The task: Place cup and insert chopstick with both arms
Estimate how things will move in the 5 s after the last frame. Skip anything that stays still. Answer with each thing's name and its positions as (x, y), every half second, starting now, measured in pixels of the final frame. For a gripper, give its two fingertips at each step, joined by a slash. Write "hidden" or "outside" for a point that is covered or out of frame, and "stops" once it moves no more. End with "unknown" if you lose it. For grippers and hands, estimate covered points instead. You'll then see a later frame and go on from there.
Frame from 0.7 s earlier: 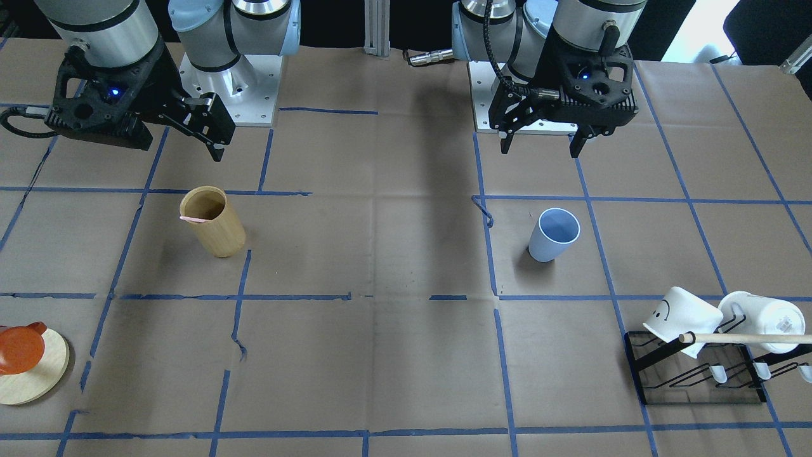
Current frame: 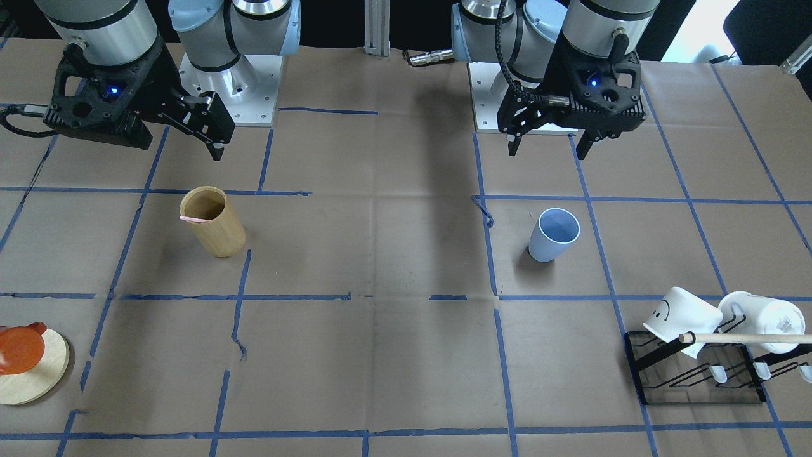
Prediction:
light blue cup: (553, 235) (553, 235) (553, 235) (553, 235) (499, 252) (443, 269) (400, 281) (374, 286) stops
pink chopstick: (203, 222) hidden hidden hidden hidden hidden hidden (198, 203) (179, 171) (213, 170) (287, 197)
robot's left gripper: (574, 155)/(512, 151) (583, 182)/(530, 180) (566, 219)/(524, 219) (542, 235)/(522, 234) (525, 242)/(523, 242) (438, 262)/(435, 262) (369, 281)/(366, 281) (376, 278)/(350, 283) (428, 249)/(373, 253) (531, 175)/(470, 169) (564, 154)/(502, 148)
robot's right gripper: (220, 154)/(154, 143) (208, 159)/(142, 149) (167, 185)/(104, 173) (199, 223)/(142, 214) (212, 227)/(159, 220) (207, 224)/(171, 219) (188, 223)/(184, 222) (167, 202)/(163, 202) (136, 150)/(132, 149) (165, 158)/(160, 157) (268, 190)/(264, 188)

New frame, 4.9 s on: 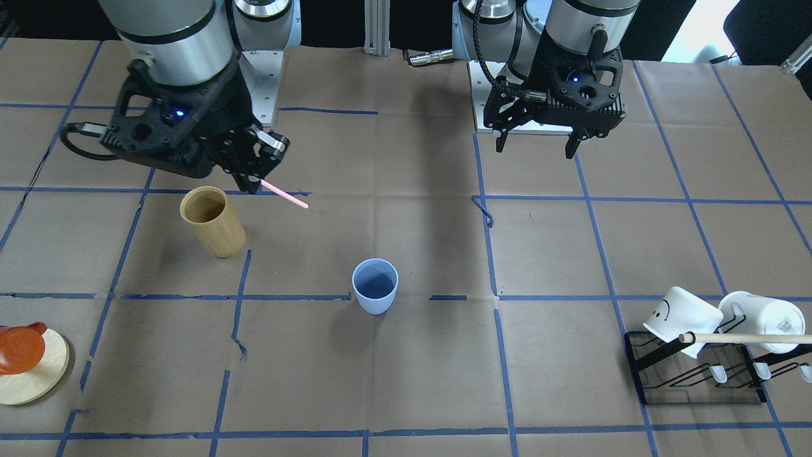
pink chopstick: (280, 193) (321, 217) (362, 240) hidden hidden hidden hidden hidden (367, 294) stops
robot's right gripper: (250, 184)/(246, 183) (323, 217)/(319, 216) (363, 247)/(359, 246) (368, 265)/(364, 264) (367, 272)/(364, 271) (369, 272)/(364, 271) (387, 275)/(349, 269) (391, 273)/(330, 264) (302, 223)/(235, 214) (236, 158)/(171, 149) (232, 159)/(169, 149)

